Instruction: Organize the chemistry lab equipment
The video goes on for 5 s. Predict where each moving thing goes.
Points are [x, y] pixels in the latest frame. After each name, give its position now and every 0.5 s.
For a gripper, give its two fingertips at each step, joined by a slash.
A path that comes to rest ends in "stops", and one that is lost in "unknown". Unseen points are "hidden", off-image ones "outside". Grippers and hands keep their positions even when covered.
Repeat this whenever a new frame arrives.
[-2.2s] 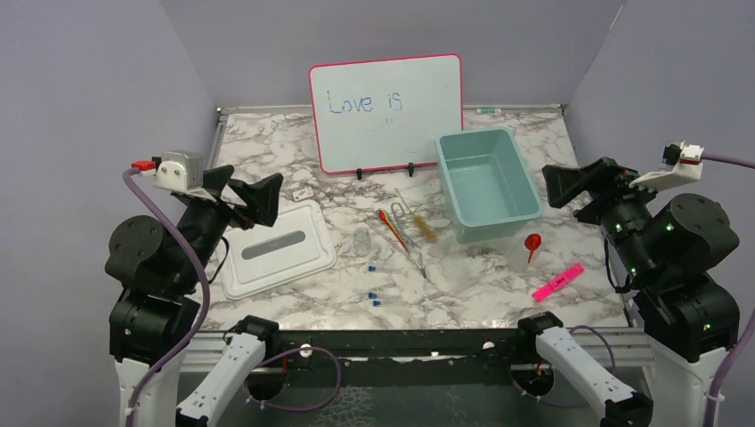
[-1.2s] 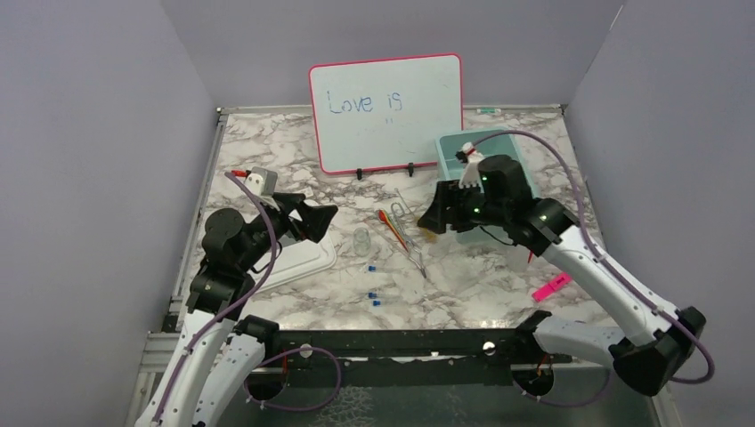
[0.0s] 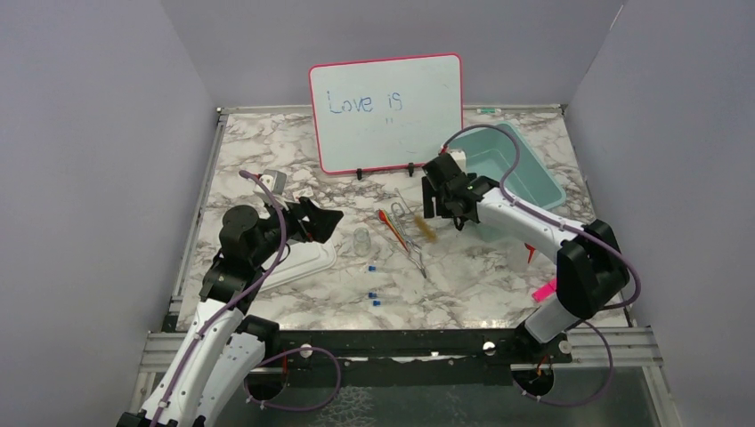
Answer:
blue-capped test tube: [383, 269] [383, 269] [383, 269] hidden hidden [408, 178] [397, 182] [393, 187] [393, 196] [393, 204] [395, 206]
robot's left gripper: [314, 205]/[342, 211] [307, 203]/[335, 207] [302, 207]/[332, 208] [301, 207]/[330, 207] [317, 207]/[342, 209] [355, 209]/[372, 210] [392, 207]/[404, 210] [397, 203]/[398, 203] [395, 206]/[397, 207] [392, 216]/[394, 218] [392, 221]/[394, 223]
robot's right gripper: [433, 210]/[462, 208] [402, 262]/[415, 253] [384, 278]/[395, 267] [381, 270]/[383, 266] [392, 258]/[394, 256] [403, 182]/[406, 182] [392, 182]/[394, 182] [389, 189]/[391, 190] [386, 184]/[400, 186] [396, 195]/[404, 196] [394, 202]/[399, 202]

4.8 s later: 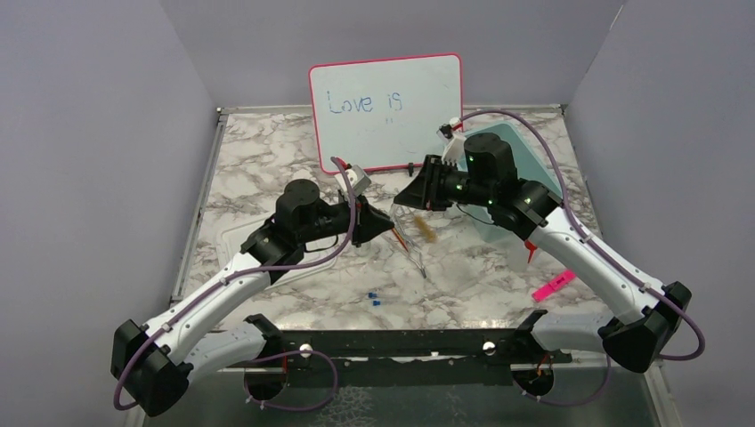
blue-capped test tube: [394, 208] [396, 205] hidden hidden hidden hidden hidden hidden hidden [455, 241] [455, 241]
robot's left gripper: [393, 220]/[394, 223] [386, 216]/[396, 231] [361, 206]/[386, 221] [356, 209]/[381, 222] [356, 209]/[382, 221] [356, 209]/[382, 221] [356, 209]/[382, 221] [356, 209]/[382, 221] [337, 205]/[366, 213] [285, 182]/[324, 185] [286, 189]/[325, 192]
robot's right gripper: [395, 200]/[400, 200] [395, 202]/[398, 201] [436, 202]/[440, 202] [458, 221]/[463, 221] [455, 232]/[460, 232] [457, 232]/[461, 232] [454, 235]/[459, 236] [445, 218]/[470, 223] [416, 244]/[434, 237] [384, 295]/[392, 287] [377, 295]/[384, 287]

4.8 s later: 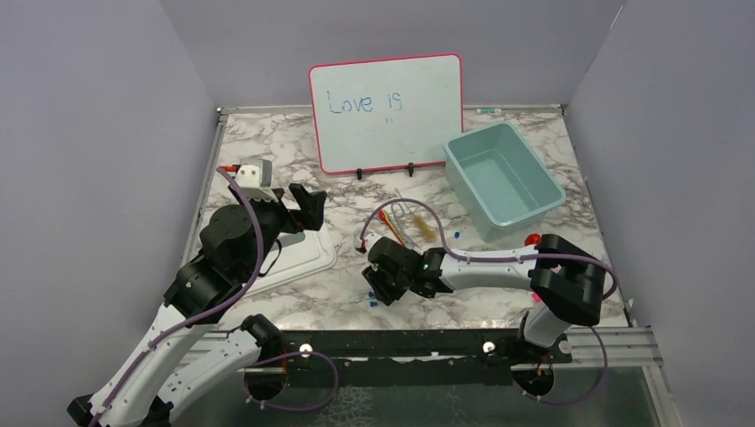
blue-capped test tube: [385, 296] hidden hidden [398, 234] [398, 216] [394, 205] [390, 196] [386, 198] [389, 199] [392, 199] hidden
blue-capped test tube: [386, 304] [388, 331] [389, 352] stops
robot's left gripper: [286, 189]/[324, 191] [289, 190]/[327, 192] [301, 203]/[338, 203] [347, 224]/[375, 229] [385, 225]/[395, 230] [394, 228]/[394, 229] [390, 210]/[391, 211] [389, 204]/[390, 206] [388, 207]/[389, 209] [387, 209]/[388, 211] [371, 209]/[388, 229]
robot's right gripper: [378, 296]/[386, 288] [378, 289]/[382, 284] [389, 274]/[392, 271] [395, 227]/[398, 227] [396, 208]/[399, 209] [391, 205]/[395, 206] [392, 174]/[414, 177] [386, 188]/[397, 187] [388, 191]/[395, 190] [392, 196]/[395, 196] [442, 207]/[446, 206]

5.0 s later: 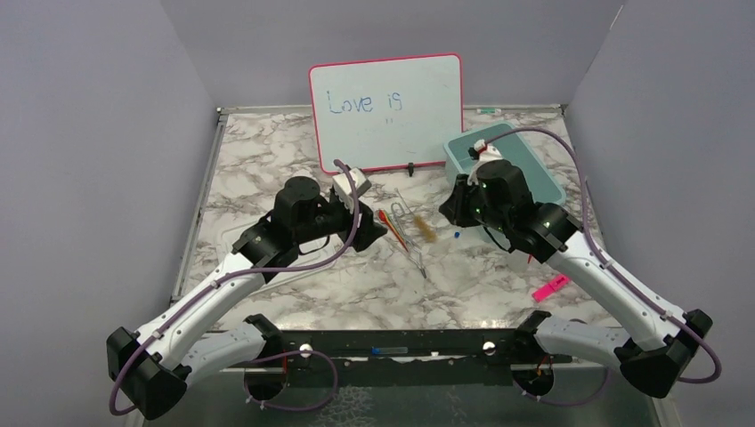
robot's right gripper: [443, 207]/[447, 207] [464, 234]/[468, 234] [466, 243]/[470, 244] [465, 240]/[469, 241] [462, 238]/[466, 238] [461, 241]/[466, 242] [458, 239]/[470, 241] [458, 235]/[470, 236] [465, 256]/[472, 257] [460, 253]/[465, 254] [460, 246]/[464, 247]

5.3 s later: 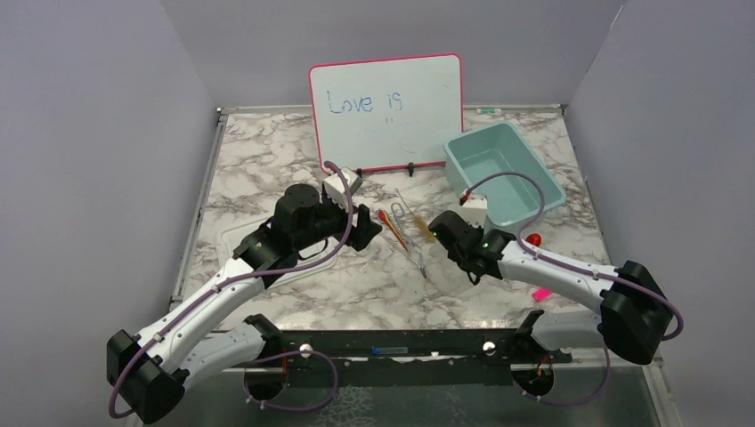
blue-capped test tube: [389, 350] [389, 350] [389, 350] [389, 350] hidden hidden [399, 259] [418, 211] [408, 203] [397, 197] [395, 194]
robot's left gripper: [361, 210]/[382, 227] [355, 207]/[378, 222] [321, 171]/[354, 178] [318, 176]/[351, 182] [319, 178]/[352, 185] [320, 180]/[352, 185] [334, 204]/[364, 209] [375, 221]/[397, 229] [399, 222]/[407, 223] [401, 208]/[402, 208] [398, 202]/[399, 203]
robot's right gripper: [458, 245]/[462, 245] [434, 245]/[445, 243] [386, 329]/[395, 314] [379, 350]/[384, 336] [379, 353]/[380, 347] [374, 333]/[376, 330] [398, 249]/[401, 248] [416, 201]/[419, 202] [401, 198]/[404, 199] [390, 186]/[401, 190] [395, 187]/[403, 188]

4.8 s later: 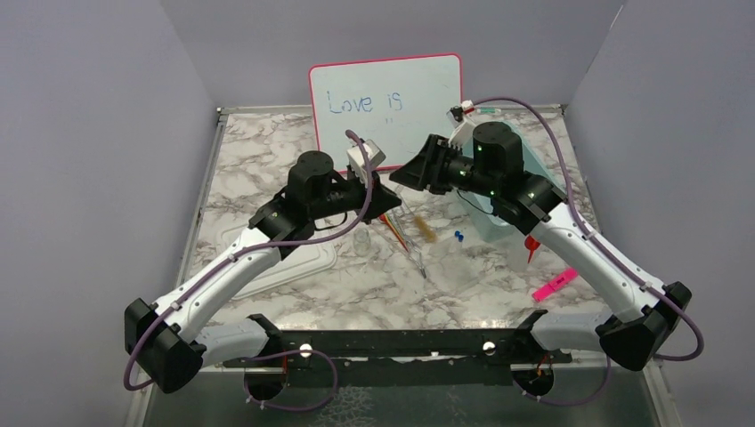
blue-capped test tube: [393, 190] [398, 200] [415, 204] hidden hidden hidden hidden hidden hidden hidden hidden
robot's left gripper: [400, 198]/[401, 199] [398, 210]/[399, 211] [391, 202]/[401, 219] [373, 202]/[391, 218] stops
robot's right gripper: [391, 177]/[402, 179] [398, 197]/[403, 197] [406, 196]/[409, 196] [456, 216]/[460, 215] [470, 234]/[474, 234] [474, 240]/[478, 241] [469, 250]/[474, 251] [471, 247]/[475, 248] [466, 246]/[470, 247] [464, 249]/[472, 251] [461, 241]/[472, 244]

